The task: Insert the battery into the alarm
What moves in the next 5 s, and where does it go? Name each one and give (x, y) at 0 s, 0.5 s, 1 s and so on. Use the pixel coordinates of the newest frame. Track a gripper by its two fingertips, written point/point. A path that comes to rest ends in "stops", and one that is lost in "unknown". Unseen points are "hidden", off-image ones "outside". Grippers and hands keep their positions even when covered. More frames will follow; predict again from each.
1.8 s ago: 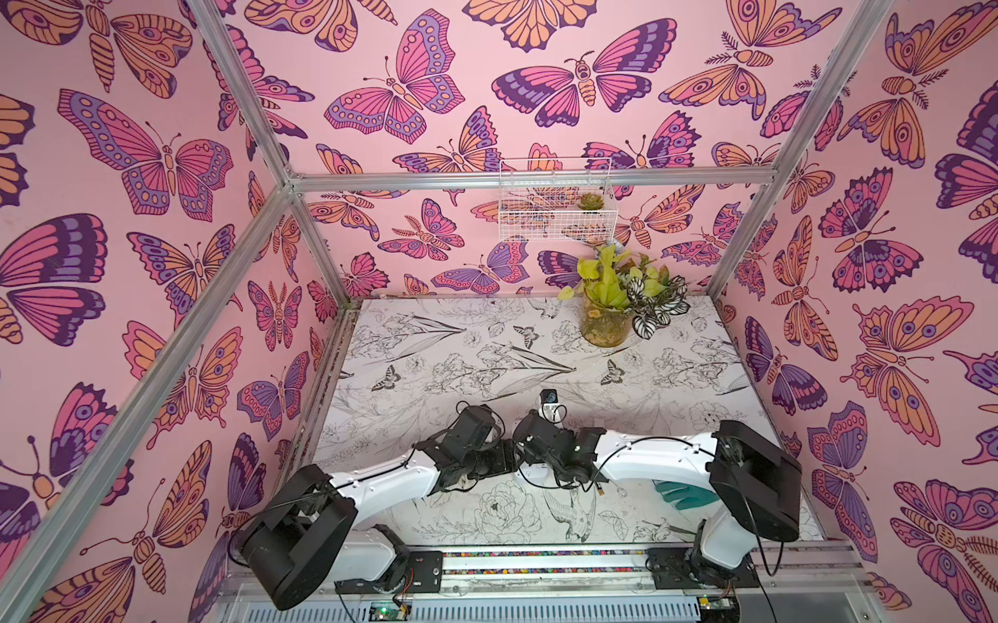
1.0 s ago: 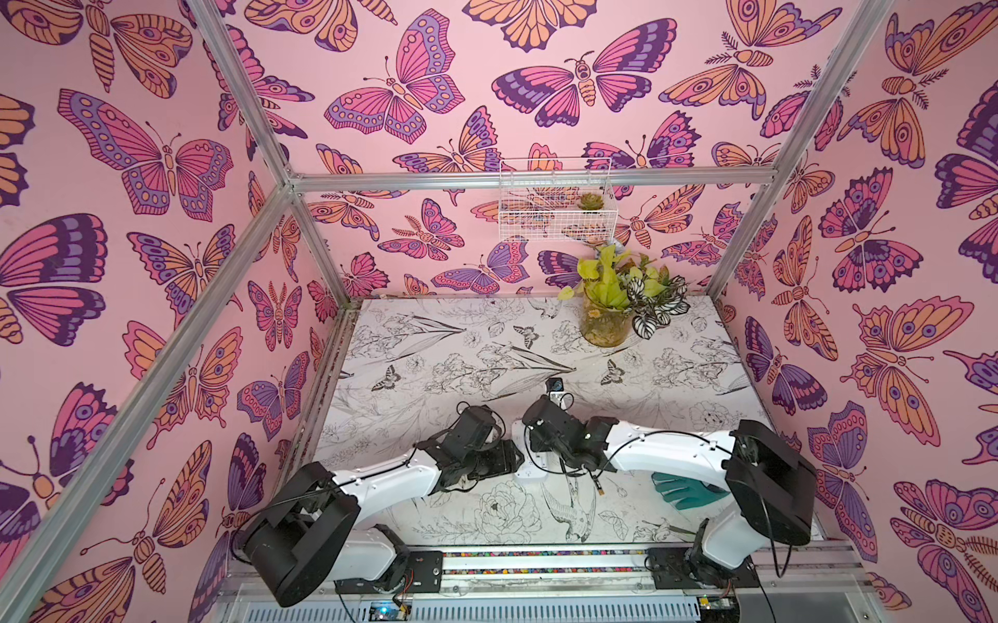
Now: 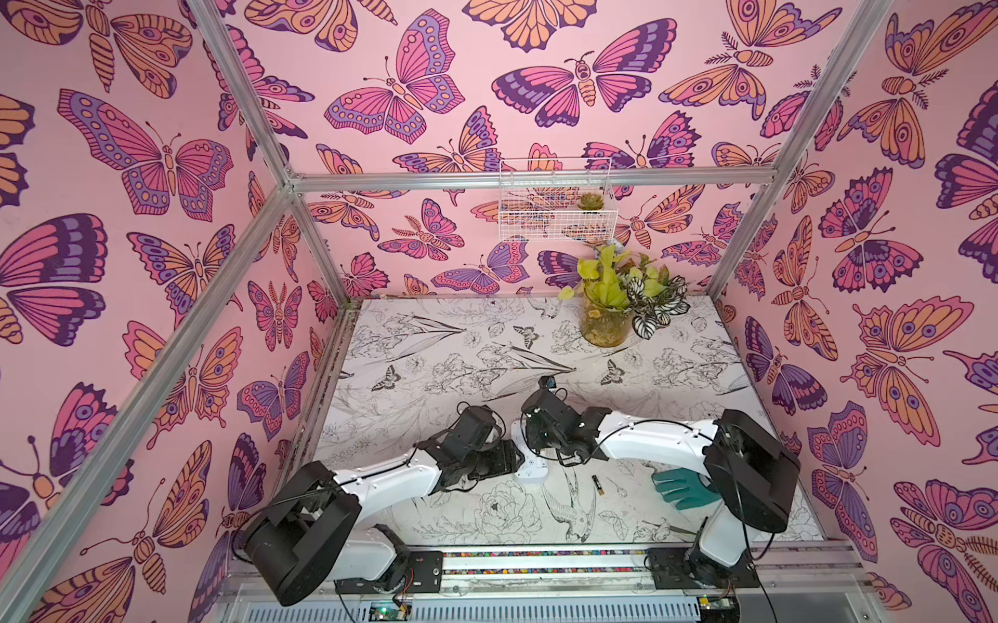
robot's left gripper: (502, 464)/(524, 459) (502, 464)/(524, 458) (500, 462)/(525, 456) (497, 446)/(522, 439) stops

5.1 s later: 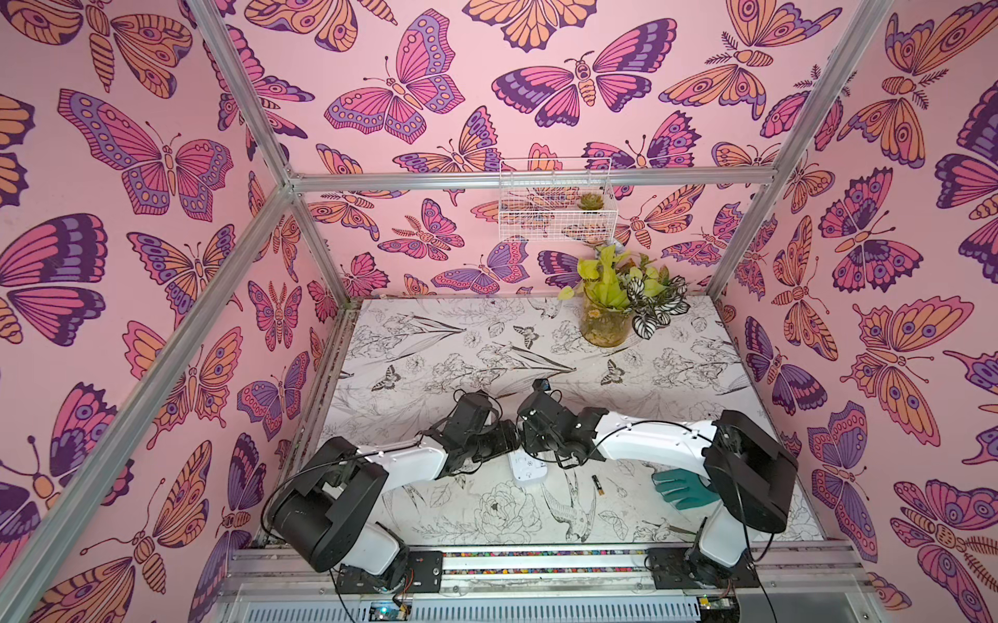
robot's right gripper: (530, 432)/(530, 432) (533, 435)/(533, 435) (525, 423)/(526, 423) (525, 429)/(526, 429) (527, 432)/(527, 432) (527, 435)/(527, 435) (530, 443)/(530, 443) (534, 445)/(538, 445) (590, 466)/(609, 464) (591, 483)/(604, 481) (591, 487)/(594, 487)

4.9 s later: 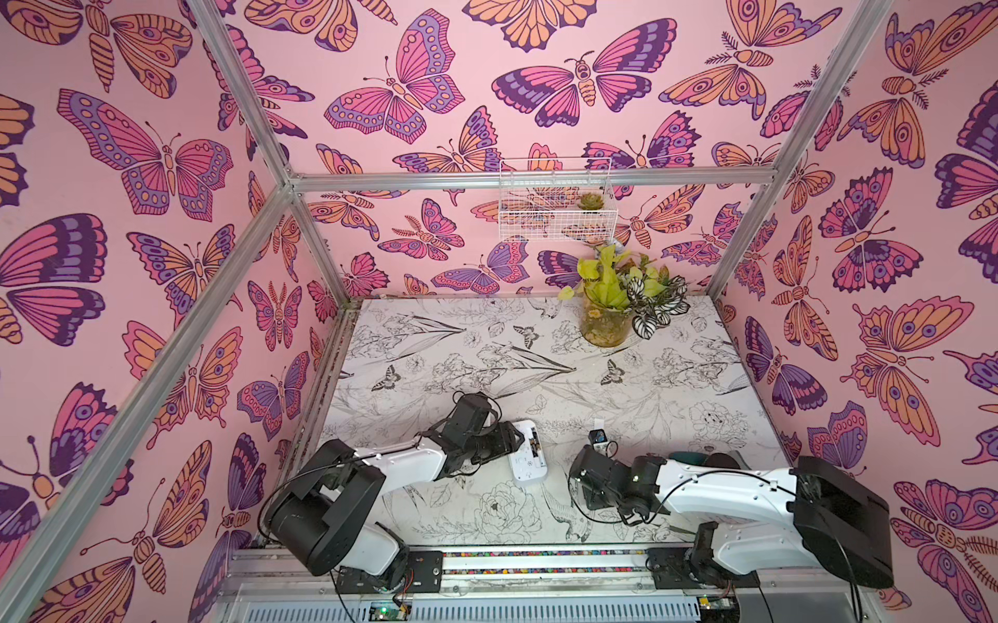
robot's right gripper: (591, 488)/(596, 487) (568, 473)/(571, 473) (538, 467)/(541, 466) (536, 461)/(539, 461) (537, 463)/(542, 462) (534, 462)/(543, 460) (543, 467)/(547, 466) (546, 471)/(547, 471) (544, 470)/(545, 470) (544, 467)/(553, 465) (536, 452)/(541, 451)

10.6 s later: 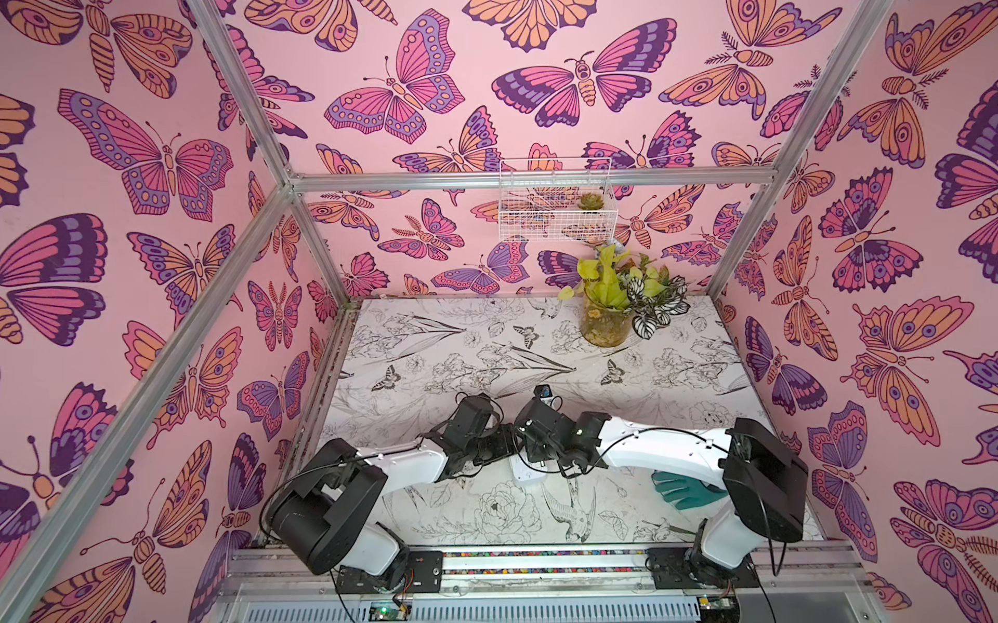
robot's left gripper: (506, 449)/(526, 441) (506, 449)/(526, 441) (506, 449)/(526, 441) (506, 449)/(526, 441) (506, 449)/(526, 441) (506, 449)/(526, 441) (506, 449)/(526, 441) (506, 449)/(526, 441) (510, 445)/(532, 438) (502, 429)/(526, 422) (498, 431)/(521, 424)
robot's right gripper: (533, 440)/(537, 439) (533, 441)/(535, 441) (529, 441)/(530, 441) (526, 438)/(529, 438) (535, 444)/(539, 443) (535, 445)/(537, 444) (535, 445)/(536, 445) (535, 438)/(541, 437) (591, 438)/(608, 441) stops

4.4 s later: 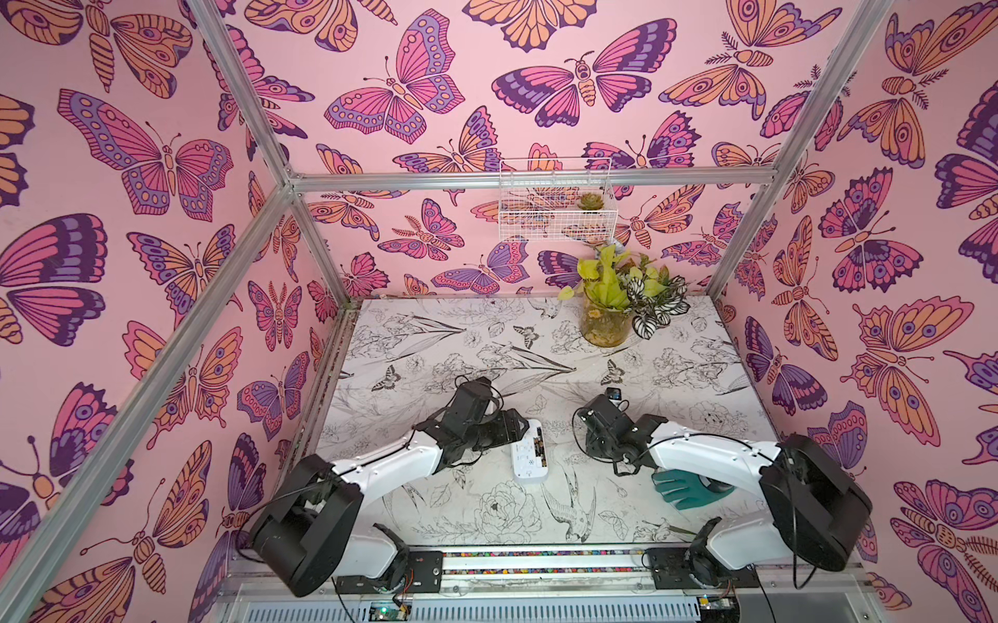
robot's left gripper: (504, 432)/(528, 425) (497, 432)/(520, 424) (512, 428)/(535, 422) (531, 431)/(554, 426) (557, 426)/(579, 421) (570, 437)/(591, 431) (569, 435)/(591, 429) (568, 432)/(590, 426) (569, 436)/(591, 429) (577, 439)/(598, 432) (586, 439)/(604, 433)
robot's right gripper: (589, 438)/(607, 441) (589, 441)/(601, 442) (594, 446)/(604, 448) (596, 448)/(605, 449) (597, 456)/(606, 457) stops

